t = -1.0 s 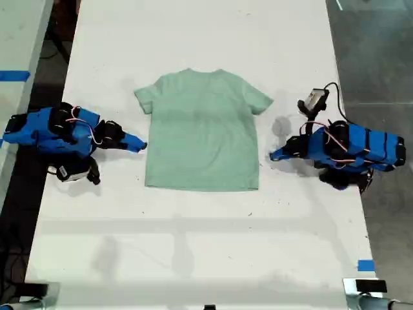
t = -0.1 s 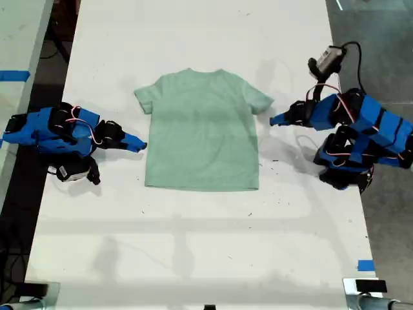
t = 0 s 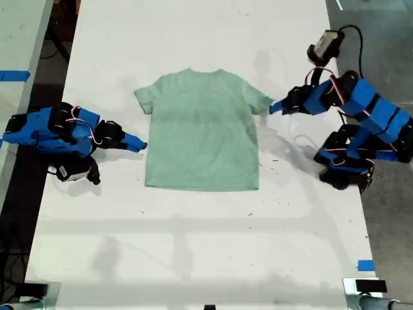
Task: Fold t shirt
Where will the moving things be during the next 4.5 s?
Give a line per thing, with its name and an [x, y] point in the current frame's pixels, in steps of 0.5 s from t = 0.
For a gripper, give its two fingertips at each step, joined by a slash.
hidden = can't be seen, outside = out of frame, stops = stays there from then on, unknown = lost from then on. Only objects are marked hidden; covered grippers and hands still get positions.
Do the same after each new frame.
robot's right gripper: [281, 112]/[274, 110] [281, 96]/[270, 93] [278, 98]/[269, 96] [274, 95]/[273, 94] [243, 89]/[242, 89] [223, 114]/[219, 115] [233, 94]/[226, 94] [269, 122]/[268, 121] [276, 145]/[275, 145] [279, 150]/[277, 149]

